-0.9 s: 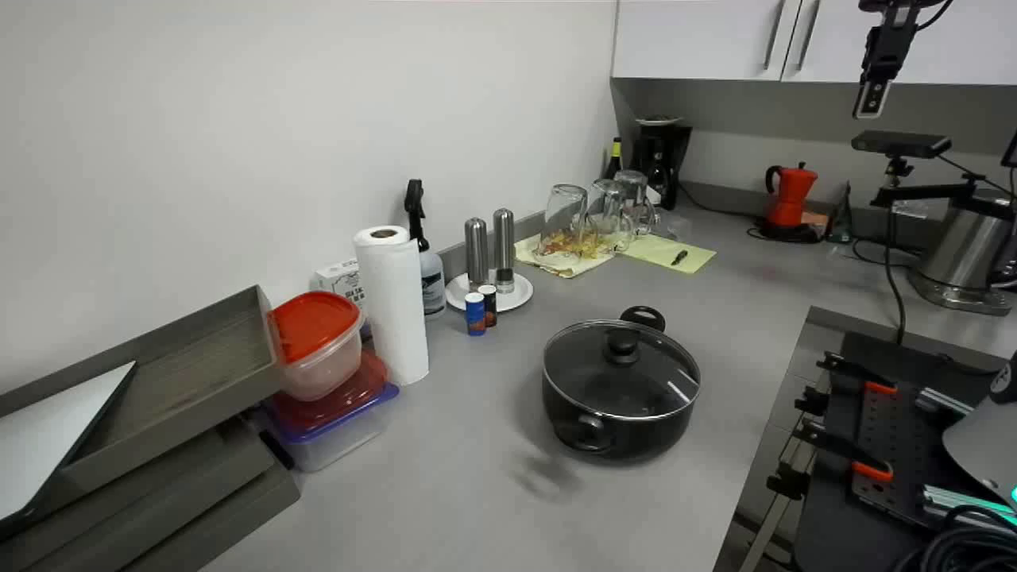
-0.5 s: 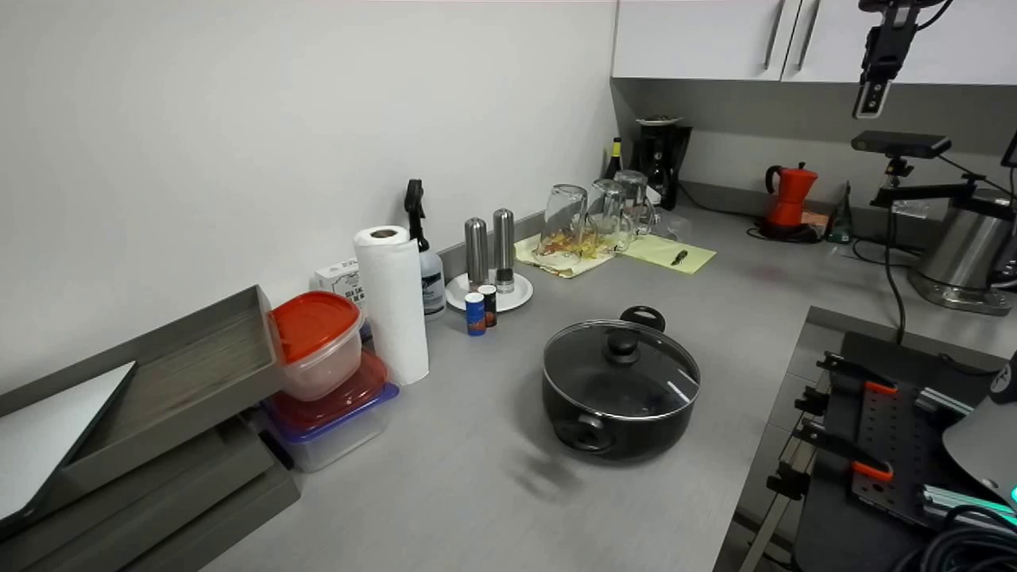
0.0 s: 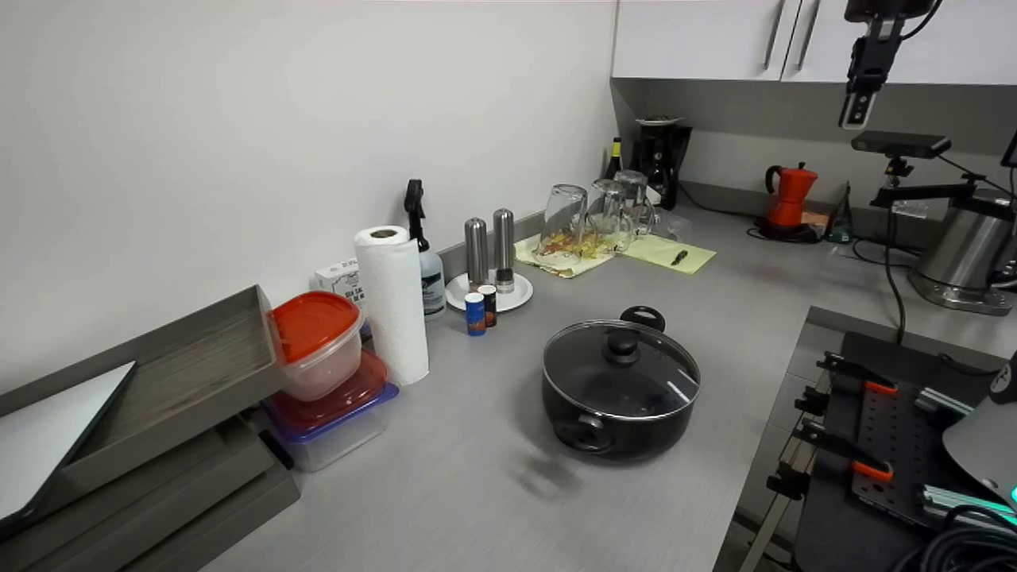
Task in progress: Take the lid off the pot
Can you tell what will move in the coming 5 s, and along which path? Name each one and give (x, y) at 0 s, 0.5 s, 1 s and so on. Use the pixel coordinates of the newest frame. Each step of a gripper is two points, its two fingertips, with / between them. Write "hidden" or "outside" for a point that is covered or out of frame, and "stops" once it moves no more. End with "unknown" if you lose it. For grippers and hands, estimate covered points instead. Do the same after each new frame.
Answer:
glass pot lid: (621, 369) (621, 369) (621, 369) (621, 369) (621, 369) (621, 369) (621, 369) (622, 358) (625, 326) (642, 287) (667, 269)
robot gripper: (853, 129)/(847, 127) (774, 175)/(770, 169) (704, 239)/(703, 223) (663, 287)/(664, 266) (637, 317)/(640, 296) (631, 330)/(634, 310) (625, 344)/(628, 324) (622, 341)/(626, 323) (626, 307)/(629, 292) (643, 270)/(646, 258) (666, 255)/(670, 246)

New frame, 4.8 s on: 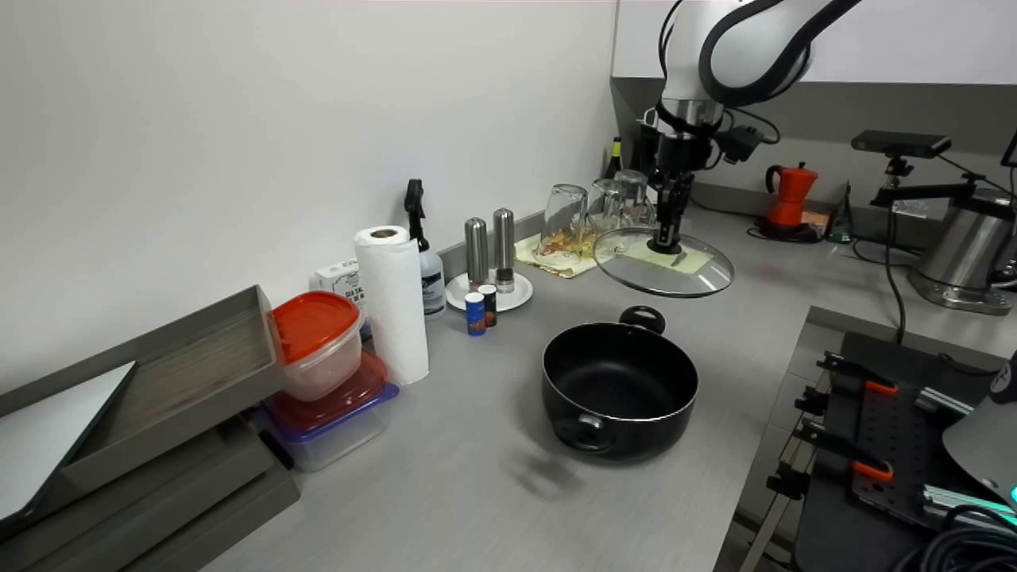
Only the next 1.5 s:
glass pot lid: (663, 261) (672, 282) (682, 304) (691, 324)
robot gripper: (663, 246)/(666, 237) (672, 269)/(676, 260) (681, 292)/(685, 283) (690, 313)/(694, 305)

